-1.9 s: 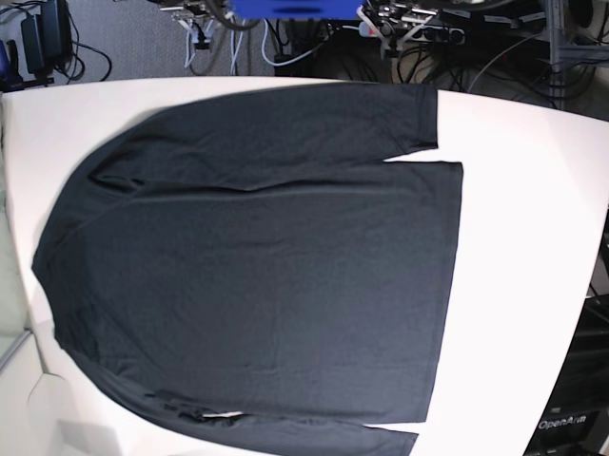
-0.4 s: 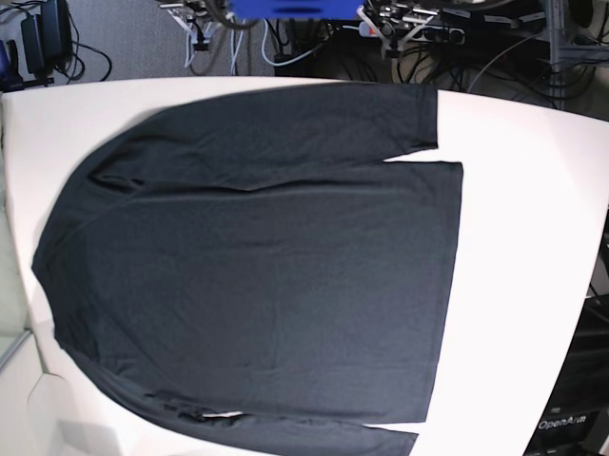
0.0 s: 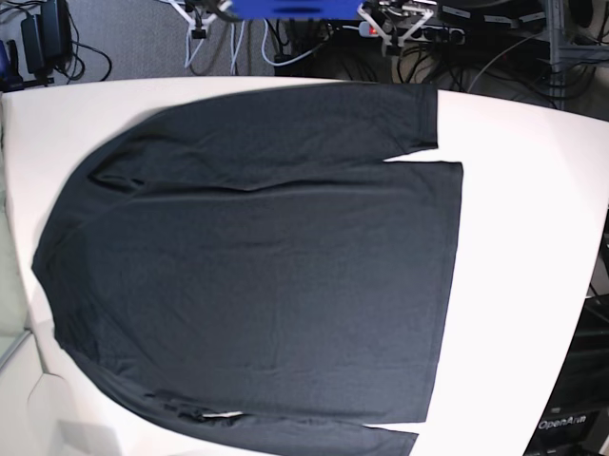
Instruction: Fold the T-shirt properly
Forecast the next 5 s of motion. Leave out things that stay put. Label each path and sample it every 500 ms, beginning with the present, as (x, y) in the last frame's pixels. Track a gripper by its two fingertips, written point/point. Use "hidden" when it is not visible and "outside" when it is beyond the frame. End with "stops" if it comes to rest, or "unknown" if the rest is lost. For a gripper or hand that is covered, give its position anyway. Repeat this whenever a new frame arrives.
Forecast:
robot's left gripper: (382, 20)/(382, 20) (371, 8)/(371, 8) (375, 1)/(375, 1) (392, 9)/(392, 9) (411, 16)/(411, 16) (417, 23)/(417, 23) (407, 19)/(407, 19) (430, 23)/(430, 23) (452, 67)/(452, 67) (449, 99)/(449, 99) (452, 113)/(436, 110)
robot's right gripper: (215, 6)/(214, 6) (213, 3)/(212, 3) outside outside outside outside (119, 1)/(117, 1) (118, 3)/(116, 3) (97, 15)/(95, 14) (87, 68)/(84, 67) (118, 94)/(102, 94)

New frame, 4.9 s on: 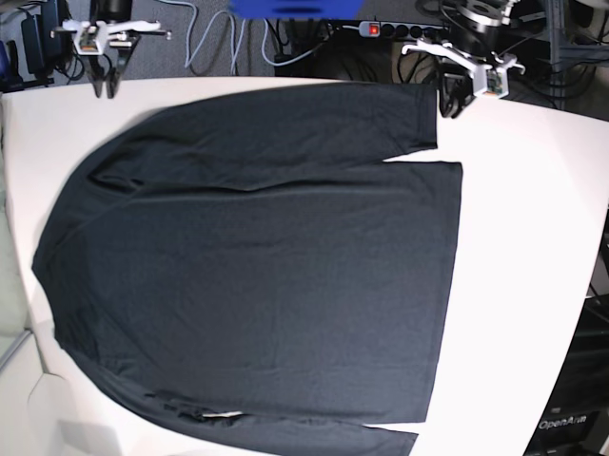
robot's left gripper: (447, 110)/(440, 110) (449, 101)/(432, 100) (447, 105)/(431, 105) (435, 107)/(419, 107) (421, 100)/(405, 100) (415, 100)/(414, 100) stops
robot's right gripper: (116, 94)/(104, 93) (119, 99)/(102, 98) (119, 103)/(102, 102) (119, 102)/(102, 101) (119, 107)/(102, 106) (119, 107)/(102, 106) (117, 124)/(99, 123) (147, 151)/(117, 149) (104, 167)/(80, 158) (118, 155)/(95, 144) (121, 160)/(99, 150)

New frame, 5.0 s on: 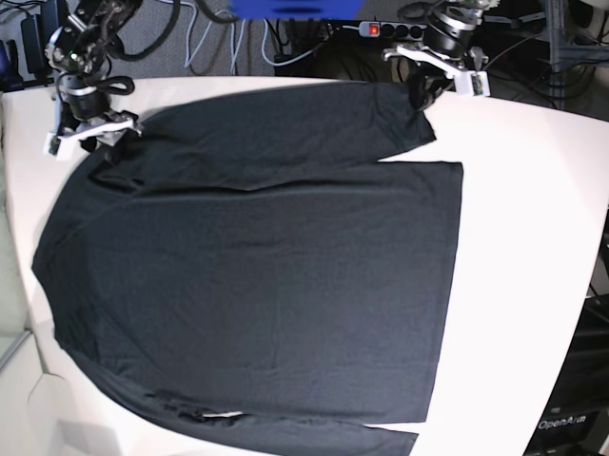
dark long-sleeved T-shirt: (257, 266) (257, 266) (257, 266) (257, 266) (256, 275) (254, 284) (255, 291) (259, 294) stops
robot's left gripper: (417, 101)/(415, 101) (417, 101)/(415, 101) (417, 101)/(415, 101) (416, 106)/(414, 106) (423, 128)/(421, 128) (447, 157)/(445, 157) (447, 190)/(445, 190) (460, 214)/(458, 215) (459, 210)/(457, 211) (462, 220)/(460, 220) (465, 226)/(464, 227)
robot's right gripper: (121, 160)/(99, 150) (121, 162)/(99, 151) (118, 163)/(109, 158) (113, 160)/(112, 159) (103, 170)/(101, 170) (103, 181)/(101, 180) (107, 222)/(105, 221) (124, 247)/(122, 246) (137, 258)/(135, 257) (147, 273)/(145, 272) (148, 272)/(146, 271)

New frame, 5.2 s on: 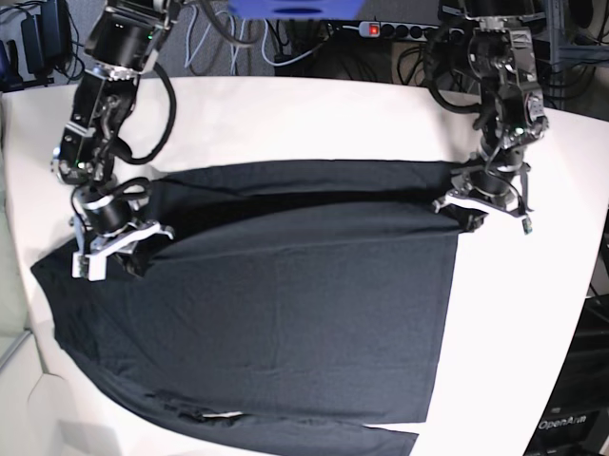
robot's left gripper: (465, 224)/(463, 224) (471, 213)/(454, 220) (472, 196)/(454, 202) (459, 159)/(442, 166) (465, 151)/(449, 156) (469, 160)/(455, 166) (460, 172)/(448, 179) (455, 180)/(443, 187) (447, 180)/(446, 180) (454, 182)/(453, 183) (455, 185)/(454, 185)
robot's right gripper: (146, 272)/(144, 271) (153, 257)/(136, 254) (129, 223)/(113, 219) (132, 194)/(116, 189) (132, 189)/(116, 185) (131, 185)/(115, 181) (130, 183)/(114, 179) (128, 182)/(112, 178) (128, 182)/(111, 178) (113, 196)/(93, 192) (114, 228)/(87, 222)

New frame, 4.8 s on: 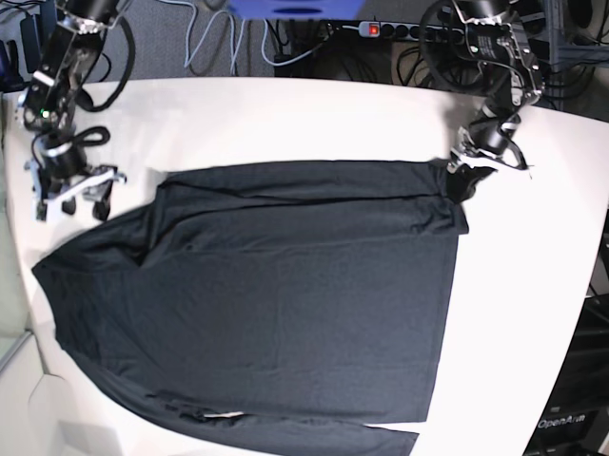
robot's left gripper: (454, 182)/(453, 183) (454, 184)/(453, 185) (459, 191)/(458, 192) (475, 193)/(474, 194) (470, 197)/(469, 198) (470, 197)/(469, 198) (473, 196)/(472, 197) (481, 195)/(480, 196) (479, 195)/(478, 196) (480, 214)/(479, 214) (488, 241)/(487, 242)
robot's right gripper: (110, 218)/(82, 214) (111, 230)/(86, 223) (111, 246)/(87, 237) (112, 244)/(88, 235) (124, 246)/(100, 237) (124, 246)/(102, 238) (116, 240)/(112, 239) (104, 230)/(102, 229) (101, 223)/(99, 222) (100, 233)/(98, 233) (103, 249)/(101, 249)

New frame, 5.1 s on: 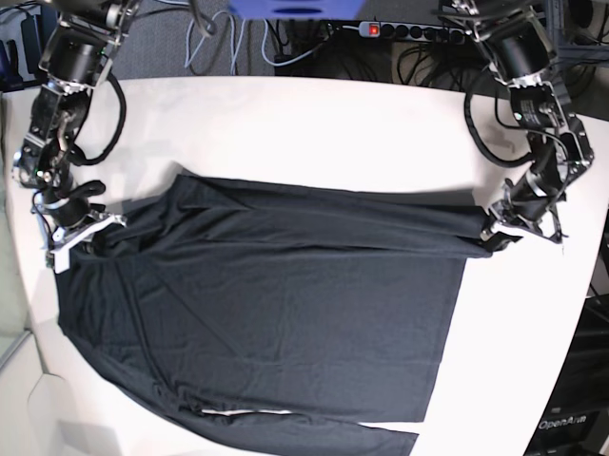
dark long-sleeved T-shirt: (262, 303) (262, 297) (262, 291) stops
robot's left gripper: (488, 243)/(487, 244) (482, 202)/(481, 202) (483, 191)/(482, 191) (483, 190)/(482, 191) (483, 190)/(482, 191) (483, 192)/(482, 192) (483, 193)/(482, 193) (483, 193)/(482, 194) (483, 193)/(482, 194) (482, 193)/(481, 193) (482, 202)/(481, 203)
robot's right gripper: (104, 249)/(102, 249) (101, 240)/(99, 239) (100, 212)/(98, 211) (104, 206)/(87, 202) (123, 177)/(101, 174) (152, 168)/(130, 163) (179, 165)/(156, 164) (182, 169)/(153, 167) (187, 165)/(158, 162) (192, 172)/(165, 168) (181, 169)/(179, 169)

